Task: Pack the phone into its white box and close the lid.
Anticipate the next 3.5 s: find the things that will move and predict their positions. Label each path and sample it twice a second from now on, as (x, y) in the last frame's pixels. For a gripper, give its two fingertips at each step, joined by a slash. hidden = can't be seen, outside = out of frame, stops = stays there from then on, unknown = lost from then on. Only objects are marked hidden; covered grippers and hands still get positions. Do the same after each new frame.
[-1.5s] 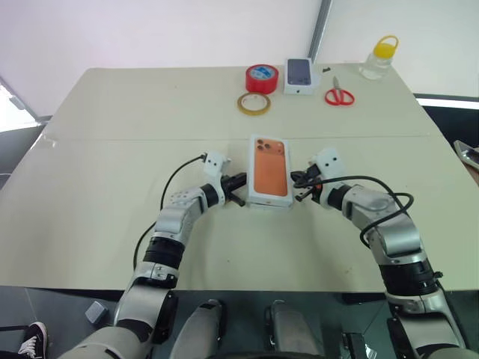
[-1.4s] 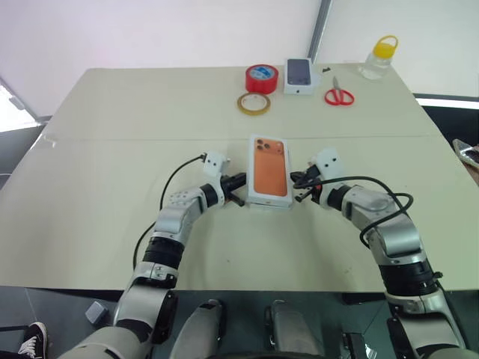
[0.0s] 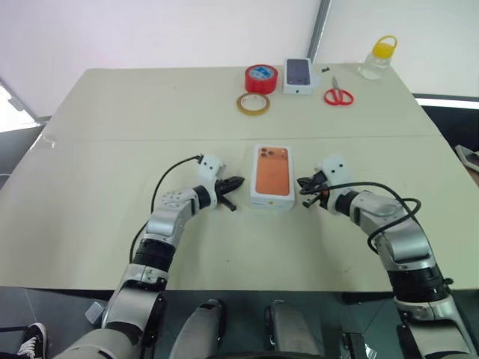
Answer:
left gripper: (244, 178)/(244, 180) (249, 163)/(249, 166) (252, 170)/(252, 173) (254, 173)/(254, 175) (260, 171)/(260, 173) (264, 170)/(264, 172) (262, 160)/(263, 162) (250, 152)/(259, 158)
right gripper: (297, 179)/(297, 181) (298, 172)/(298, 175) (294, 174)/(294, 176) (291, 178)/(291, 180) (286, 182)/(286, 185) (282, 185)/(282, 187) (285, 168)/(284, 170) (291, 156)/(282, 162)

